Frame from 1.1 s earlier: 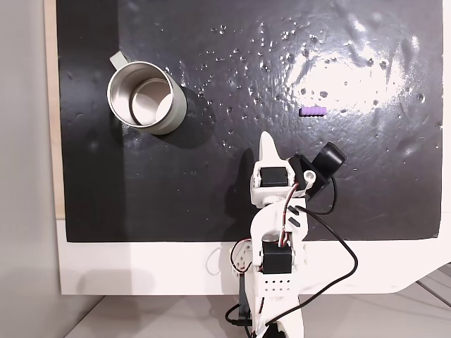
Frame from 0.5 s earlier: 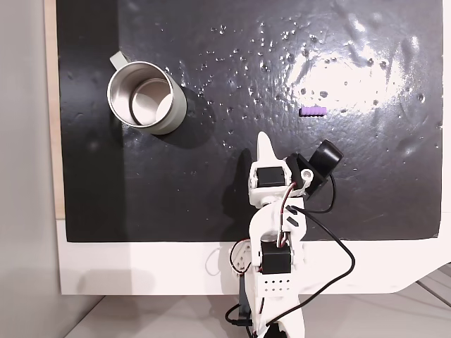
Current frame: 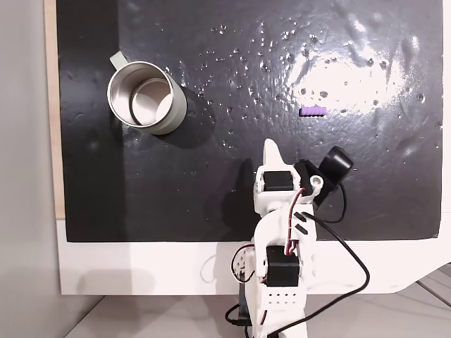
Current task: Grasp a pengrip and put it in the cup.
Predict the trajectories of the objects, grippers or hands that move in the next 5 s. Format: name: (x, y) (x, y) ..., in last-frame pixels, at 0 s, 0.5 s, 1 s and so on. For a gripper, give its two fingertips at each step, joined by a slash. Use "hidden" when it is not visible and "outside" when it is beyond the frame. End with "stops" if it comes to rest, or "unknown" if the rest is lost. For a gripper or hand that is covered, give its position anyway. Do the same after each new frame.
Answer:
gripper: (283, 135)/(283, 135) (332, 118)/(318, 115) (338, 108)/(315, 106) (332, 111)/(312, 110) (327, 115)/(308, 115) (327, 113)/(326, 113) (335, 95)/(334, 95) (316, 85)/(315, 85) (194, 89)/(193, 90) (151, 67)/(150, 68) (140, 71)/(130, 79)

